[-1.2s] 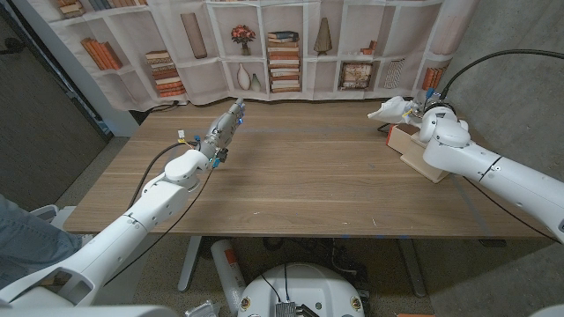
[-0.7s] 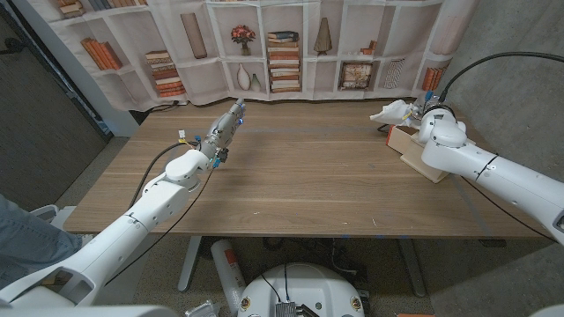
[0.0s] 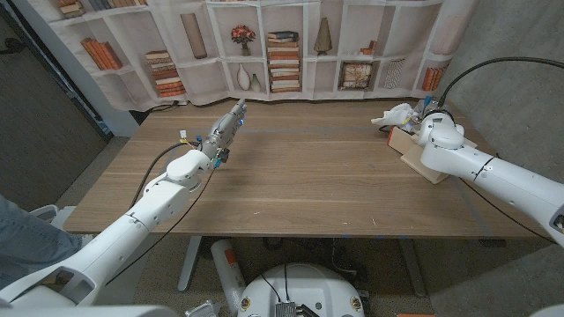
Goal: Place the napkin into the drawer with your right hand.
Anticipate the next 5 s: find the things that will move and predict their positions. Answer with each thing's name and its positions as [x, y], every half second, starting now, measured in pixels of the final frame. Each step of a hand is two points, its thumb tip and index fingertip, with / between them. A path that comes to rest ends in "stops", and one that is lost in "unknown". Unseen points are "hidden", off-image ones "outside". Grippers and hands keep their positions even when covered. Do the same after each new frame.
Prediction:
right robot hand: [406, 116]/[410, 111] [406, 118]/[410, 112] [406, 119]/[410, 113] [406, 117]/[411, 113] [406, 117]/[412, 112] [407, 116]/[412, 111] [408, 115]/[413, 109] [408, 114]/[414, 106] [406, 108]/[414, 100] [406, 104]/[416, 94] [403, 102]/[416, 90]

